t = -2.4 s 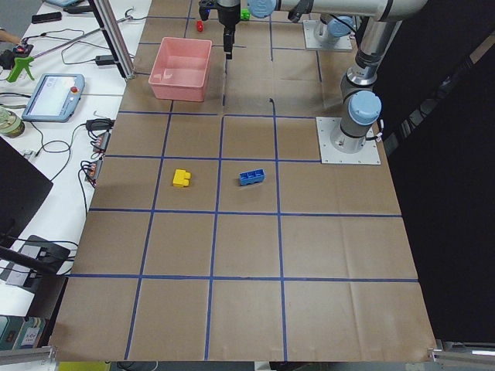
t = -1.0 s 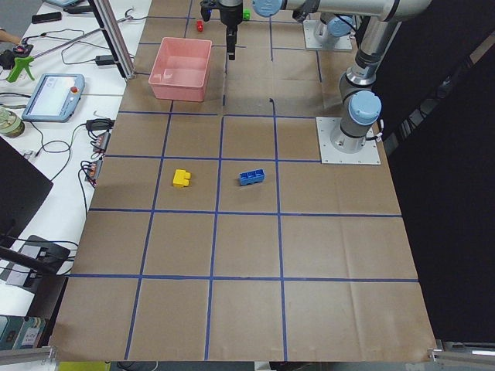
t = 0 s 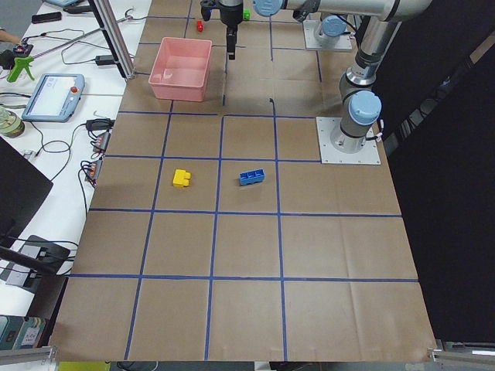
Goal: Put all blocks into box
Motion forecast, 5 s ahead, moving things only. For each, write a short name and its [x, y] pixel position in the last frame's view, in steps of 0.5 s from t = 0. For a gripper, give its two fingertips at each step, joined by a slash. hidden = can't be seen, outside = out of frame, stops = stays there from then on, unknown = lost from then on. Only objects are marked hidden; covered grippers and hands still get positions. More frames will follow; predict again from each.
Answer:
blue block: [251, 178] [251, 178] [251, 178] [251, 178] [251, 178] [251, 178] [251, 177] [243, 173] [236, 168] [219, 129] [203, 89]
robot's left gripper: [232, 60]/[234, 45] [232, 60]/[234, 45] [230, 73]/[231, 57] [233, 112]/[231, 94] [240, 157]/[236, 138] [253, 177]/[250, 158] [257, 182]/[254, 165] [255, 179]/[254, 172] [240, 170]/[239, 163] [210, 121]/[210, 115] [198, 79]/[200, 73]
robot's right gripper: outside outside outside outside [248, 9]/[246, 2] [248, 17]/[247, 9] [248, 20]/[247, 12] [247, 19]/[246, 13] [246, 17]/[246, 12] [244, 7]/[243, 1] outside

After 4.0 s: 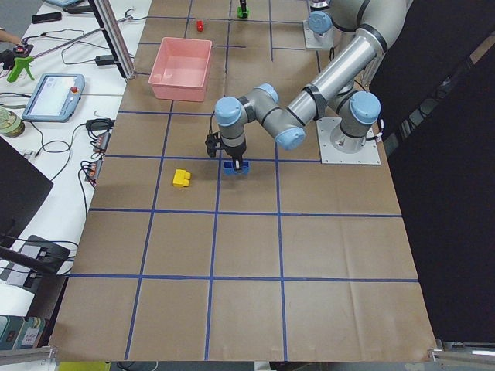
blue block: [236, 168] [219, 129] [203, 89] [190, 60] [190, 66] [191, 73] stops
green block: [242, 12] hidden hidden hidden hidden hidden hidden [202, 28] [198, 52] [196, 64] [196, 64]
robot's left gripper: [240, 170]/[239, 163] [210, 121]/[210, 115] [198, 79]/[200, 73] [189, 62]/[193, 57] [186, 66]/[190, 60] [176, 69]/[184, 55] [173, 106]/[176, 89] [182, 151]/[185, 131] [182, 177]/[187, 158] [177, 182]/[189, 166] [175, 179]/[196, 173]
robot's right gripper: [246, 17]/[246, 12] [244, 7]/[243, 1] outside outside outside outside outside [206, 27]/[209, 20] [198, 49]/[201, 42] [195, 49]/[199, 39] [191, 28]/[195, 18]

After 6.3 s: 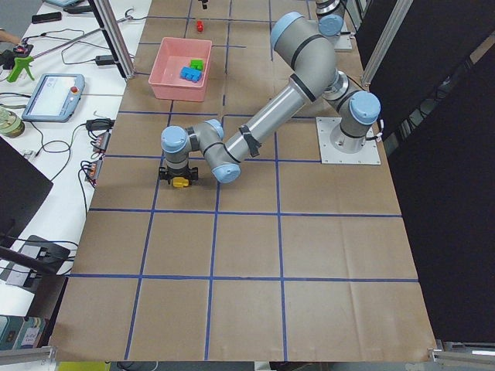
yellow block: [180, 180] [178, 157] [176, 135] [174, 112] [170, 99] [167, 88] [166, 82] stops
red block: [200, 26] [200, 26] [200, 26] [200, 26] hidden hidden hidden hidden hidden [189, 31] [188, 45]
robot's left gripper: [171, 182]/[192, 182] [173, 181]/[188, 181] [170, 172]/[184, 173] [167, 123]/[182, 125] [177, 79]/[188, 80] [182, 73]/[182, 73] [177, 67]/[186, 69] [189, 71]/[199, 70] [205, 71]/[217, 65] [216, 69]/[225, 57] [227, 68]/[234, 53]
robot's right gripper: [207, 10]/[202, 3] [208, 13]/[196, 8] [207, 21]/[193, 18] [209, 27]/[195, 26] [209, 28]/[197, 28] [203, 28]/[198, 28] [196, 20]/[191, 18] [192, 12]/[187, 9] [193, 21]/[190, 17] [192, 36]/[192, 32] [190, 51]/[190, 47]

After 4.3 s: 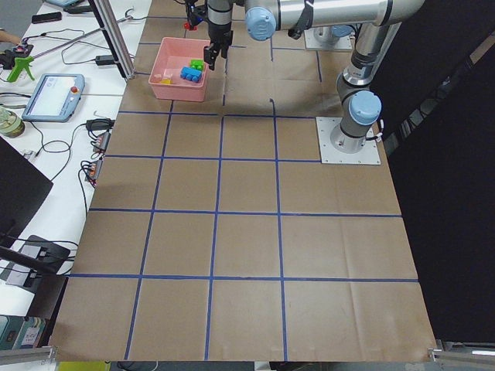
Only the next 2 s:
red block: [189, 26] [187, 43] [189, 50] [194, 60] [198, 67]
robot's left gripper: [212, 70]/[223, 59] [225, 69]/[231, 53] [231, 67]/[237, 52] stops
robot's right gripper: [193, 31]/[192, 27] [190, 47]/[190, 43] [191, 55]/[192, 50] [196, 41]/[198, 30] [204, 15]/[208, 4]

